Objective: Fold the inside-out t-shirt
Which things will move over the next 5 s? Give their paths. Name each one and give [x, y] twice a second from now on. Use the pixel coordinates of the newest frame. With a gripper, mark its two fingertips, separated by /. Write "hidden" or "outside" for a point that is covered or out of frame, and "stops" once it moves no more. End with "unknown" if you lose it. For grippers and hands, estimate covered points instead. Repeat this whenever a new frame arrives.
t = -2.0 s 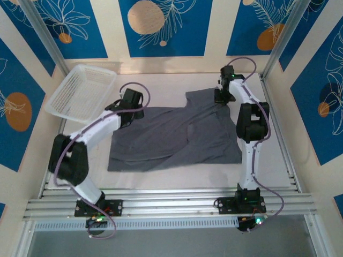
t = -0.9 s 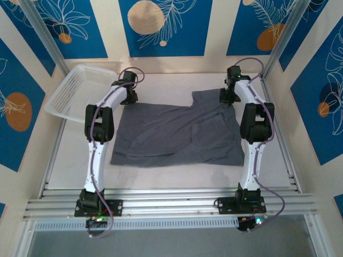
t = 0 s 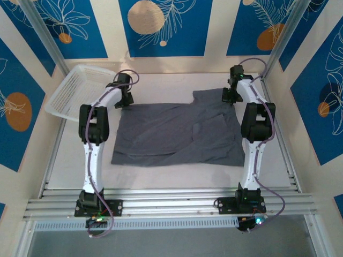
dark grey t-shirt: [182, 133] [181, 133] [181, 135] [182, 140] stops
robot's left gripper: [124, 104]/[124, 104] [122, 104]/[122, 104] [116, 107]/[116, 107] [115, 114]/[115, 114] [113, 130]/[119, 128] [127, 120]/[138, 118] [134, 127]/[146, 126] [133, 126]/[145, 126] [136, 128]/[148, 128] [141, 129]/[152, 130] [140, 130]/[152, 130]
robot's right gripper: [229, 101]/[229, 101] [228, 101]/[228, 101] [230, 107]/[230, 107] [234, 110]/[234, 110] [229, 130]/[235, 134] [229, 107]/[239, 114] [224, 112]/[232, 117] [224, 111]/[224, 112] [225, 109]/[234, 112] [227, 114]/[228, 114] [227, 105]/[227, 105]

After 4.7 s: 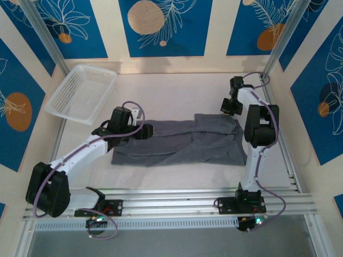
dark grey t-shirt: [182, 142] [181, 142] [181, 143] [181, 143] [181, 143] [181, 143] [181, 143] [177, 138] [169, 135] [164, 134] [164, 134]
robot's left gripper: [140, 130]/[152, 130] [140, 130]/[152, 130] [141, 132]/[153, 132] [145, 135]/[157, 136] [145, 135]/[157, 136] [144, 137]/[156, 137] [141, 135]/[141, 135] [149, 124]/[149, 124] [168, 99]/[168, 99] [168, 95]/[175, 92] [137, 122]/[145, 121]
robot's right gripper: [227, 113]/[227, 113] [227, 115]/[227, 115] [223, 139]/[237, 147] [200, 126]/[216, 131] [205, 130]/[206, 131] [193, 150]/[204, 153] [220, 141]/[220, 141] [209, 141]/[210, 141] [176, 158]/[176, 159] [162, 148]/[165, 148] [185, 160]/[194, 162]

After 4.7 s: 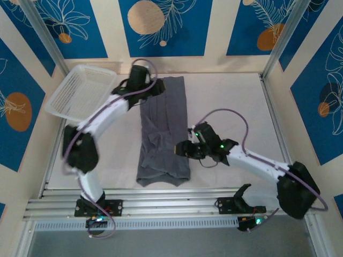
dark grey t-shirt: [164, 134] [164, 134] [164, 134] [164, 134] [165, 135] [167, 136] [169, 132] [168, 113] stops
robot's left gripper: [154, 89]/[162, 86] [133, 143]/[144, 142] [136, 167]/[144, 163] [139, 167]/[143, 165] [143, 164]/[149, 161] [152, 166]/[152, 166] [149, 147]/[149, 147] [150, 103]/[150, 103] [140, 103]/[148, 99] [139, 128]/[148, 124] [150, 129]/[150, 129]
robot's right gripper: [176, 151]/[183, 152] [183, 163]/[191, 166] [185, 161]/[185, 162] [185, 162]/[185, 162] [185, 162]/[186, 163] [191, 168]/[191, 168] [193, 147]/[194, 147] [190, 101]/[190, 101] [186, 94]/[194, 97] [185, 125]/[193, 128] [190, 128]/[190, 128]

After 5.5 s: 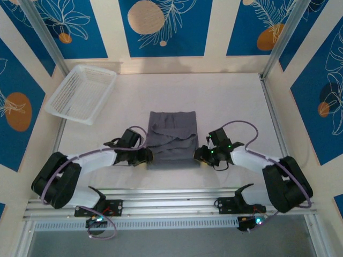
robot's left gripper: [145, 160]/[152, 158] [147, 149]/[155, 146] [146, 150]/[154, 148] [144, 150]/[152, 148] [148, 149]/[153, 146] [152, 142]/[152, 142] [153, 117]/[158, 114] [142, 109]/[152, 104] [141, 115]/[152, 113] [148, 122]/[157, 118] [155, 117]/[161, 114]
robot's right gripper: [195, 157]/[201, 160] [190, 142]/[197, 145] [188, 137]/[189, 138] [188, 138]/[189, 138] [187, 139]/[187, 139] [189, 138]/[190, 138] [191, 115]/[193, 117] [200, 109]/[206, 114] [190, 114]/[197, 116] [192, 115]/[192, 115] [193, 115]/[194, 115]

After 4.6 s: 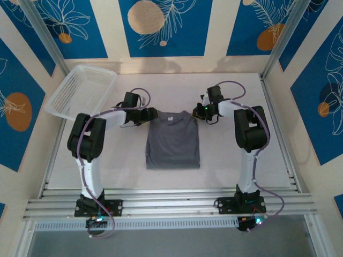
dark grey t-shirt: [173, 141] [173, 140] [174, 140] [171, 117] [168, 102] [169, 128] [168, 126] [168, 127] [167, 127] [170, 127] [199, 122]
robot's left gripper: [148, 120]/[157, 116] [155, 117]/[161, 114] [159, 116]/[159, 116] [156, 90]/[156, 90] [154, 122]/[155, 122] [151, 119]/[151, 119] [144, 124]/[144, 124] [137, 114]/[147, 112] [153, 134]/[161, 133] [136, 127]/[147, 123] [166, 119]/[175, 116]
robot's right gripper: [193, 115]/[193, 115] [193, 115]/[194, 115] [193, 114]/[194, 115] [191, 87]/[192, 87] [188, 116]/[188, 116] [192, 115]/[192, 115] [187, 113]/[187, 113] [190, 103]/[197, 105] [182, 127]/[186, 127] [194, 108]/[200, 111] [206, 118]/[212, 123]

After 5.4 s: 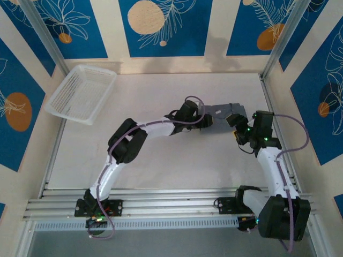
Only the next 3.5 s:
dark grey t-shirt: [222, 118] [223, 116] [229, 105] [238, 89] [240, 87] stops
robot's left gripper: [201, 122]/[211, 120] [165, 100]/[179, 98] [149, 114]/[164, 114] [146, 116]/[161, 116] [135, 115]/[155, 116] [102, 127]/[123, 126] [91, 133]/[110, 131] [100, 125]/[118, 125]
robot's right gripper: [228, 120]/[233, 131] [216, 127]/[218, 134] [221, 111]/[222, 116] [231, 95]/[234, 100] [231, 90]/[238, 97] [218, 120]/[234, 122] [221, 122]/[238, 124] [218, 120]/[235, 120]

